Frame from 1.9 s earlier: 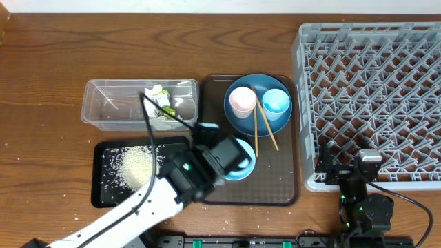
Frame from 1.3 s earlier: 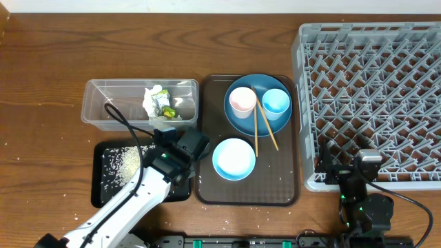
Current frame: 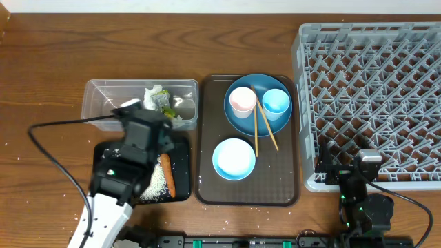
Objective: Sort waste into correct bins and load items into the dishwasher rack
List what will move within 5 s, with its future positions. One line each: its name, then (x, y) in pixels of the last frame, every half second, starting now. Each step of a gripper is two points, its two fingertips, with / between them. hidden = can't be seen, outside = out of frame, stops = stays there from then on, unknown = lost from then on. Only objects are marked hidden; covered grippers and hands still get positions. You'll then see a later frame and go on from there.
wooden chopstick: (265, 118) (265, 118) (265, 118) (265, 118) (265, 118) (265, 118) (265, 118) (264, 118) hidden hidden (270, 89)
robot's left gripper: (145, 132)/(159, 125) (137, 135)/(157, 124) stops
robot's right gripper: (323, 141)/(360, 140) (323, 140)/(358, 141) (339, 136)/(378, 138) (316, 103)/(343, 110) (271, 129)/(280, 129) (275, 138)/(283, 137) (269, 145)/(278, 144) (272, 152)/(280, 150) (275, 150)/(275, 150) (275, 141)/(275, 141) (276, 126)/(276, 126)

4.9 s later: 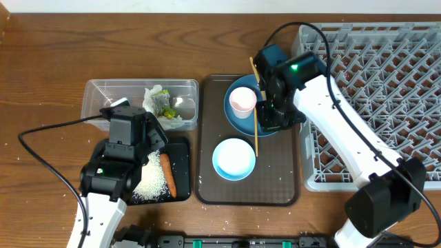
wooden chopstick: (262, 92) (302, 77) (314, 73) (317, 71) hidden hidden hidden hidden hidden hidden hidden
wooden chopstick: (256, 124) (256, 124) (256, 124) (256, 124) (256, 124) (256, 124) (256, 124) (256, 124) (256, 125) (264, 101) (278, 92)
robot's right gripper: (272, 128)/(272, 128) (308, 112)/(308, 112) (321, 109)/(321, 109) (320, 108)/(320, 108) (314, 117)/(324, 117) (298, 109)/(309, 110) (249, 132)/(261, 132) (252, 144)/(262, 145) (255, 150)/(255, 150) (262, 133)/(262, 133) (296, 106)/(296, 106)

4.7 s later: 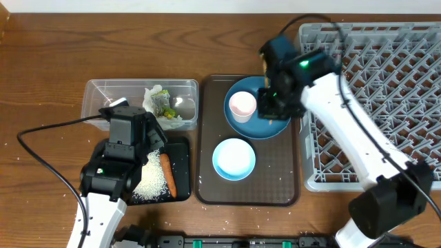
wooden chopstick: (267, 90) (284, 93) (301, 96) (315, 99) hidden hidden (315, 102) stops
light blue bowl: (234, 159) (234, 159) (234, 159) (234, 159) (234, 159) (234, 159) (234, 159) (234, 159) (243, 166) (236, 163) (256, 102)
robot's left gripper: (134, 134)/(155, 123) (134, 134)/(155, 123) (134, 134)/(155, 123) (134, 134)/(155, 123) (134, 134)/(155, 123) (129, 135)/(153, 122) (122, 137)/(149, 121) stops
robot's right gripper: (269, 116)/(269, 116) (312, 103)/(312, 103) (322, 109)/(322, 109) (314, 117)/(325, 117) (295, 116)/(306, 116) (221, 141)/(232, 135) (213, 173)/(224, 166) (218, 176)/(227, 171) (226, 177)/(227, 177) (216, 170)/(216, 170) (223, 116)/(223, 116)

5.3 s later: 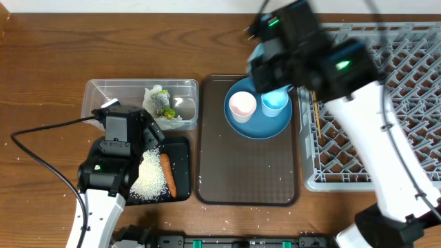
light blue bowl: (267, 65) (338, 32) (335, 32) (322, 46) (327, 49) (337, 54) (360, 65) hidden hidden hidden hidden
robot's left gripper: (121, 138)/(149, 122) (121, 138)/(149, 121) (120, 139)/(151, 121) (120, 139)/(151, 121) (120, 139)/(151, 121) (120, 139)/(151, 121) (120, 139)/(151, 121) (120, 139)/(151, 121) (120, 139)/(151, 121) (151, 138)/(180, 126) (215, 108)/(237, 106)
robot's right gripper: (255, 71)/(255, 71) (339, 31)/(339, 31) (333, 35)/(333, 35) (323, 50)/(323, 50) (328, 54)/(328, 54) (336, 60)/(336, 60) (361, 80)/(362, 81) (376, 94)/(383, 97) (346, 67)/(357, 67) (309, 88)/(341, 84) (308, 88)/(349, 83)

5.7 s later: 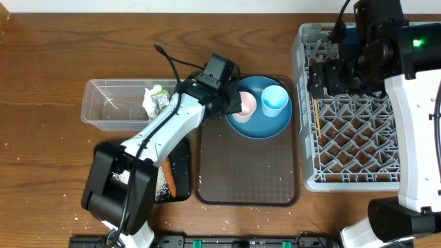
pink cup: (243, 106) (243, 109) (244, 91) (229, 79) (220, 79) (230, 88) (242, 99) (241, 97) (241, 95) (245, 92) (260, 90)
robot's left gripper: (226, 105)/(239, 102) (230, 110)/(234, 109) (233, 93)/(233, 93) (208, 78)/(208, 78) (209, 82)/(209, 82) (215, 88)/(215, 88) (234, 101)/(234, 101) (234, 101)/(234, 101) (234, 101)/(234, 100) (234, 102)/(234, 101) (227, 101)/(232, 98)
robot's right gripper: (309, 88)/(349, 83) (309, 88)/(349, 83) (309, 88)/(349, 83) (309, 88)/(349, 83) (297, 82)/(332, 78) (271, 109)/(276, 83) (267, 114)/(270, 83) (255, 117)/(256, 97) (254, 111)/(255, 94) (255, 100)/(257, 83) (268, 90)/(273, 76)

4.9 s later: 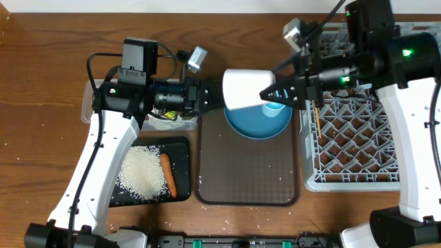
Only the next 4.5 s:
pink cup: (249, 89) (306, 97) (326, 110) (335, 125) (334, 139) (334, 147) (330, 149) stops
robot's left gripper: (229, 103)/(233, 100) (206, 112)/(221, 106) (184, 113)/(210, 104) (182, 113)/(209, 104) (182, 113)/(209, 104) (182, 113)/(209, 104) (182, 113)/(209, 104) (198, 102)/(221, 95) (251, 106)/(273, 107) (258, 102)/(278, 102)
robot's right gripper: (262, 93)/(266, 79) (312, 96)/(329, 90) (338, 114)/(361, 114) (328, 122)/(348, 122) (329, 137)/(350, 138) (324, 140)/(357, 142) stops

